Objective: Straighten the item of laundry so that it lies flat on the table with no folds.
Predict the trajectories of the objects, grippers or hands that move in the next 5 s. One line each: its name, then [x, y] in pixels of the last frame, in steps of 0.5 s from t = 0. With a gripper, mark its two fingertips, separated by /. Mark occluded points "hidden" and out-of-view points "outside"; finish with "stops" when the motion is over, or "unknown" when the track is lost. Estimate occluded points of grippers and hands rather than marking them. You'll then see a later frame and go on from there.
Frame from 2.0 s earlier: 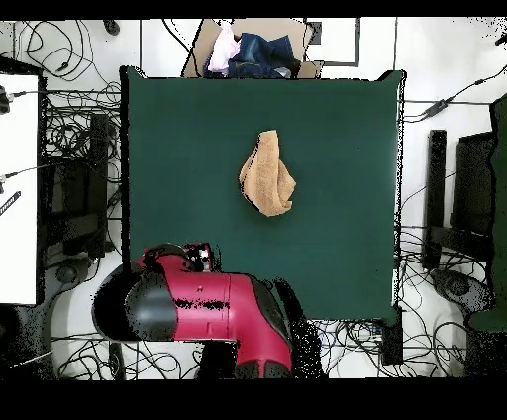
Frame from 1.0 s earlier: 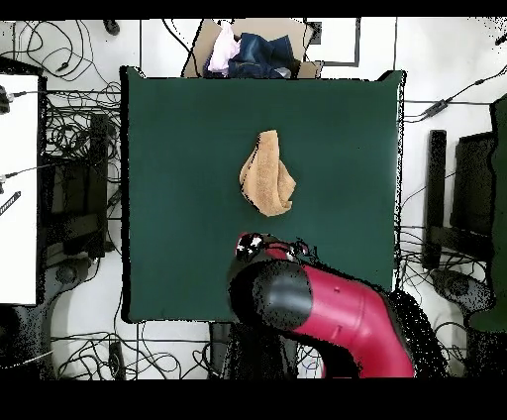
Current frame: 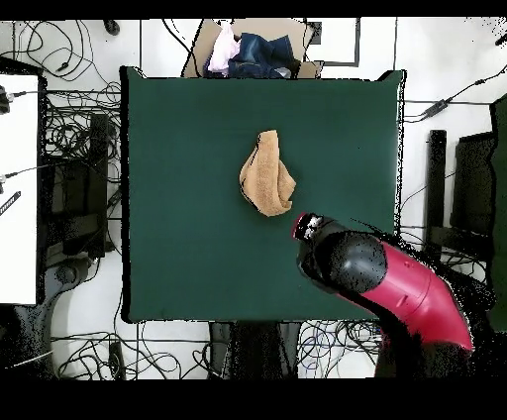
gripper: [317, 219]/[334, 226] [316, 208]/[332, 216] [306, 193]/[322, 201] [306, 190]/[323, 196] [314, 195]/[331, 196] [302, 183]/[319, 184] [292, 186]/[308, 185] [290, 181]/[307, 179] [280, 175]/[296, 172] [263, 169]/[279, 165] [254, 164]/[270, 160]

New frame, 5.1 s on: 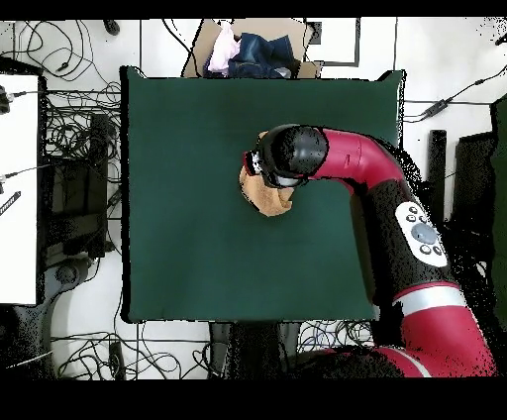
gripper: [254, 164]/[270, 160] [263, 163]/[279, 160] [270, 165]/[285, 162] [261, 159]/[277, 155] [261, 168]/[276, 165] [266, 181]/[281, 178] [262, 176]/[277, 173] [261, 180]/[276, 178] [264, 185]/[279, 183] [261, 183]/[276, 181] [262, 182]/[276, 180]

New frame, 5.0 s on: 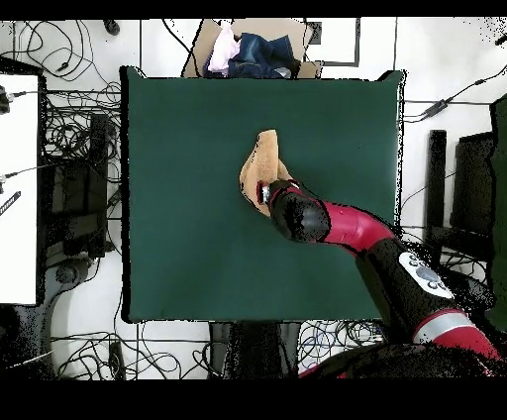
tan towel: [267, 177] [267, 177] [268, 178] [269, 181] [267, 189] [265, 200] [265, 208] [271, 213] [276, 216] [286, 221] [295, 227]
gripper: [262, 182]/[276, 180] [266, 181]/[270, 180] [269, 182]/[269, 182] [271, 187]/[271, 187] [271, 200]/[271, 200] [266, 213]/[266, 213] [266, 222]/[266, 222] [276, 226]/[276, 226] [282, 229]/[282, 229] [295, 233]/[295, 233] [306, 239]/[306, 239]

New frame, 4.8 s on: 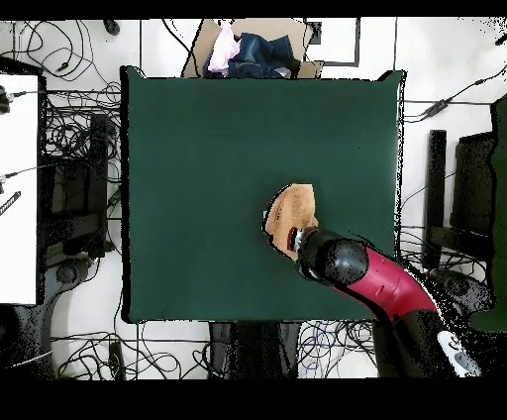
tan towel: [292, 224] [303, 233] [313, 242] [305, 240] [292, 230] [286, 222] [293, 218] [289, 214] [274, 210] [248, 211] [238, 212]
gripper: [303, 236]/[303, 236] [312, 244]/[312, 244] [325, 253]/[325, 253] [316, 255]/[316, 255] [289, 238]/[289, 238] [285, 221]/[285, 221] [294, 209]/[294, 209] [289, 207]/[289, 207] [273, 200]/[273, 200] [233, 193]/[233, 193] [212, 193]/[212, 193]

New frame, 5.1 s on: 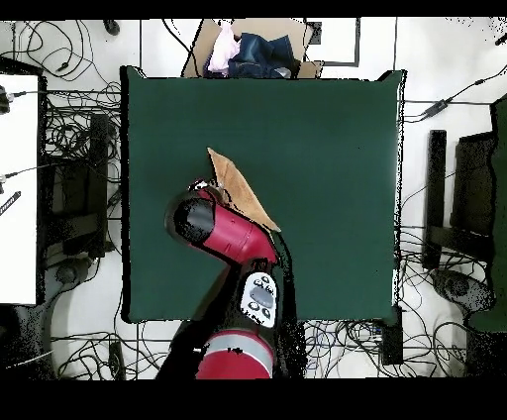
gripper: [219, 192]/[222, 195] [243, 187]/[253, 199] [269, 179]/[279, 191] [278, 190]/[288, 202] [271, 198]/[282, 208] [260, 205]/[271, 214] [254, 215]/[266, 223] [258, 212]/[269, 221] [262, 211]/[274, 220] [264, 215]/[276, 223] [261, 226]/[273, 234]

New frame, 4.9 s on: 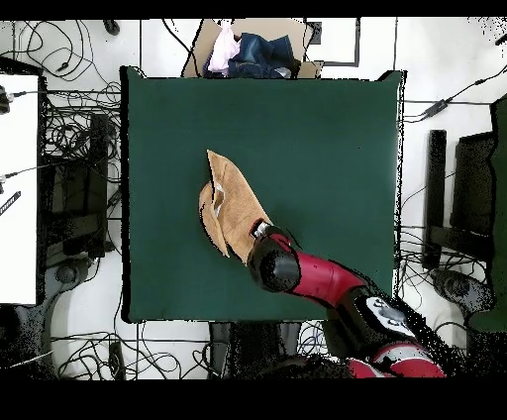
tan towel: [235, 214] [235, 215] [234, 216] [237, 218] [248, 225] [263, 235] [269, 240] [265, 239] [262, 239] [261, 238] [258, 236]
gripper: [264, 222]/[276, 230] [257, 231]/[269, 238] [255, 233]/[267, 239] [264, 239]/[264, 239] [273, 242]/[273, 242] [292, 257]/[292, 257] [298, 265]/[298, 265] [289, 260]/[289, 260] [278, 252]/[278, 252] [278, 247]/[278, 247] [276, 252]/[276, 252]

